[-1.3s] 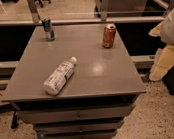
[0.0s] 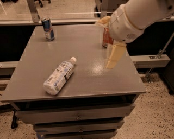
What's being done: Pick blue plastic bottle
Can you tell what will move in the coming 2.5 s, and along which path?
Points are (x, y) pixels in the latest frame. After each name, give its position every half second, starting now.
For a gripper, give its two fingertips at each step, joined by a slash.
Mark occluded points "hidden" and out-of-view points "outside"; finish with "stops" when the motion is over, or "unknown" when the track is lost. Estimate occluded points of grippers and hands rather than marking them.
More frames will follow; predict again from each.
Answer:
robot gripper: (95, 23)/(108, 68) (68, 32)/(85, 76) (56, 42)/(76, 82) (55, 51)/(73, 84) (58, 57)/(71, 81) (60, 62)/(70, 79)

